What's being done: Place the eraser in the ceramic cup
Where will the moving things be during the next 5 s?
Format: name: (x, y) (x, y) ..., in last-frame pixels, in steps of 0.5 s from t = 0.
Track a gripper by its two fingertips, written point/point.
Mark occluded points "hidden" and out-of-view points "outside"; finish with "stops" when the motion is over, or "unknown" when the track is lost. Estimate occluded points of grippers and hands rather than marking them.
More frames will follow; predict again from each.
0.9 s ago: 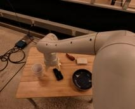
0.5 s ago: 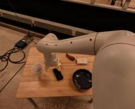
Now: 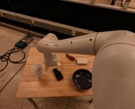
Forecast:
robot's right gripper: (47, 72)/(60, 71) (47, 72)/(60, 71) (47, 72)/(60, 71) (47, 72)/(60, 71) (47, 73)/(60, 70) (49, 75)/(60, 71) (50, 74)/(61, 70) (51, 74)/(61, 70) (51, 75)/(60, 71) (51, 76)/(61, 71) (52, 76)/(61, 72)

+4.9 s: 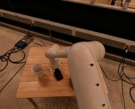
black eraser: (58, 74) (58, 72) (58, 69) (56, 66) (49, 63) (42, 61) (37, 61) (36, 61) (36, 63) (34, 62) (34, 63)
robot's right gripper: (52, 76)/(61, 71) (55, 74)/(58, 73) (56, 70)/(57, 70) (55, 63)/(55, 63) (49, 59)/(49, 58) (41, 60)/(42, 59) (36, 62)/(37, 61) (34, 61)/(35, 60) (34, 62)/(35, 62) (33, 62)/(33, 62) (30, 65)/(34, 60)

